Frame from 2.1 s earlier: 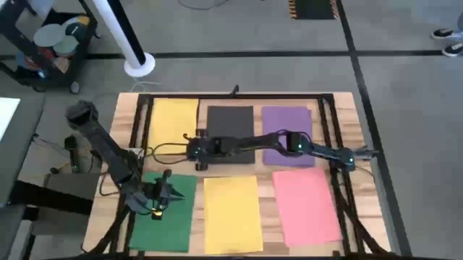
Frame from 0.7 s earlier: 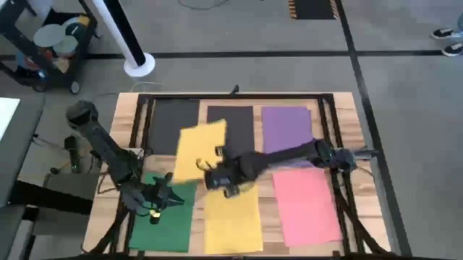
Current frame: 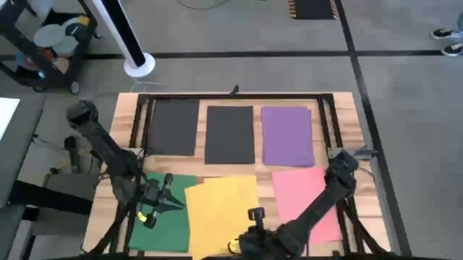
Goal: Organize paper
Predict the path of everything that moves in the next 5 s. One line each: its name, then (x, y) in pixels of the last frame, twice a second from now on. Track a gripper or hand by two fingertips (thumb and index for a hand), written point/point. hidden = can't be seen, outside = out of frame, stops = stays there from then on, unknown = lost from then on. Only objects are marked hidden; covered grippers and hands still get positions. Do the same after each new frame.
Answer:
yellow paper sheet: (215, 220) (220, 215) (226, 210) (234, 203) (232, 207) (232, 209) (232, 211) stops
robot's left gripper: (184, 207)/(183, 209) (184, 207)/(183, 209) (184, 207)/(183, 209) (184, 207)/(183, 209) (184, 207)/(183, 209) (184, 207)/(183, 209) (184, 207)/(183, 209) (184, 207)/(183, 209) (188, 198)/(187, 199) (190, 166)/(191, 171) (189, 154)/(191, 162)
robot's right gripper: (246, 234)/(246, 234) (249, 236)/(249, 236) (248, 233)/(248, 233) (256, 233)/(256, 233) (255, 239)/(255, 239) (254, 239)/(254, 239) (258, 246)/(258, 246) (259, 250)/(258, 244) (258, 248)/(258, 238) (258, 241)/(258, 232) (257, 239)/(257, 230)

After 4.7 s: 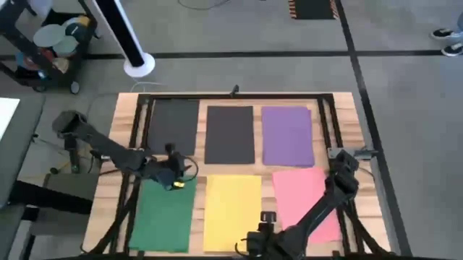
black paper sheet: (173, 127) (173, 127) (173, 127) (172, 129) (192, 136) (191, 135) (189, 133) (190, 132) (193, 133) (195, 133) (196, 133)
black paper stack: (230, 135) (230, 135) (230, 135) (230, 135) (238, 135) (241, 134) (243, 134) (241, 135) (235, 137) (230, 139) (228, 139)
human hand: outside outside outside outside outside outside outside outside outside (419, 40)/(404, 55) (449, 110)/(430, 121)
robot's left gripper: (190, 158)/(191, 165) (191, 152)/(192, 160) (190, 145)/(192, 150) (190, 153)/(190, 153) (206, 152)/(206, 152) (194, 144)/(194, 144) (188, 142)/(188, 142) (189, 143)/(189, 143) stops
robot's right gripper: (258, 240)/(258, 231) (257, 239)/(257, 230) (257, 239)/(257, 230) (260, 237)/(261, 228) (265, 231)/(266, 222) (264, 231)/(266, 222) (252, 205)/(254, 199) (251, 154)/(251, 154) (237, 153)/(237, 153) (226, 158)/(226, 158) (238, 152)/(238, 152)

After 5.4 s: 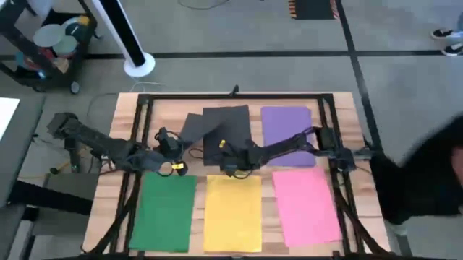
black paper sheet: (198, 133) (203, 131) (209, 130) (214, 128) (220, 127) (224, 128) stops
robot's left gripper: (193, 142)/(193, 142) (195, 139)/(195, 139) (208, 137)/(208, 137) (219, 137)/(219, 137) (230, 136)/(230, 136) (240, 137)/(240, 137) (237, 136)/(237, 136) (237, 141)/(240, 144) (238, 144)/(242, 150) (218, 130)/(218, 130) (199, 125)/(199, 125)
robot's right gripper: (233, 155)/(233, 155) (230, 153)/(230, 153) (229, 156)/(229, 156) (234, 171)/(234, 171) (238, 171)/(238, 171) (241, 178)/(241, 178) (242, 181)/(242, 181) (242, 182)/(243, 179) (242, 186)/(244, 182) (251, 170)/(251, 170) (254, 139)/(254, 139)

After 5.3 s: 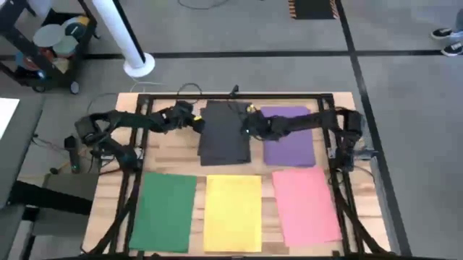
robot's left gripper: (195, 117)/(195, 117) (194, 114)/(194, 114) (199, 114)/(199, 114) (202, 111)/(202, 111) (197, 113)/(197, 113) (196, 114)/(196, 114) (191, 114)/(191, 114) (196, 111)/(196, 111) (201, 108)/(201, 108) (204, 113)/(204, 113) (184, 132)/(184, 132)
robot's right gripper: (255, 126)/(255, 126) (252, 123)/(252, 123) (253, 121)/(253, 121) (248, 119)/(248, 119) (252, 120)/(252, 120) (252, 120)/(252, 120) (253, 120)/(253, 120) (251, 121)/(251, 121) (249, 124)/(249, 124) (244, 121)/(244, 121) (247, 132)/(247, 132)

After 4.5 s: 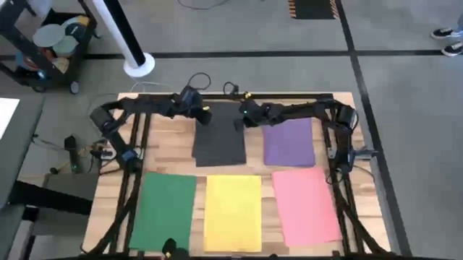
black paper sheet: (219, 130) (219, 130) (219, 130) (220, 130) (219, 130) (216, 131) (217, 131) (217, 130) (213, 132) stops
robot's left gripper: (204, 113)/(204, 113) (184, 132)/(184, 132) (188, 145)/(188, 145) (192, 153)/(192, 153) (195, 152)/(195, 152) (196, 155)/(196, 155) (189, 149)/(189, 149) (192, 153)/(192, 153) (192, 157)/(192, 157) (184, 157)/(184, 157) (180, 157)/(180, 157)
robot's right gripper: (244, 121)/(244, 121) (247, 132)/(247, 132) (243, 144)/(243, 144) (240, 157)/(240, 157) (221, 165)/(221, 165) (217, 163)/(217, 163) (218, 163)/(218, 163) (217, 162)/(217, 162) (218, 159)/(218, 159) (217, 161)/(217, 161) (214, 158)/(214, 158)

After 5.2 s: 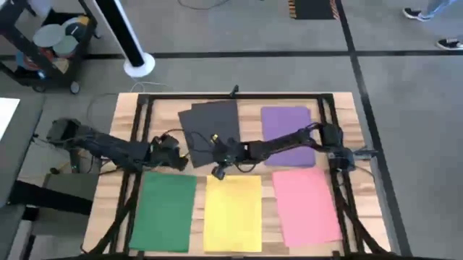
robot's left gripper: (180, 148)/(180, 148) (182, 135)/(182, 135) (185, 132)/(185, 132) (187, 130)/(187, 130) (187, 132)/(187, 132) (178, 127)/(178, 127) (181, 125)/(181, 125) stops
robot's right gripper: (214, 157)/(214, 157) (233, 133)/(233, 133) (239, 126)/(239, 126) (235, 128)/(235, 128) (237, 128)/(237, 128) (241, 124)/(241, 124) (237, 126)/(237, 126) (242, 122)/(242, 122) (232, 120)/(232, 120) (240, 119)/(240, 119) (237, 118)/(237, 118)

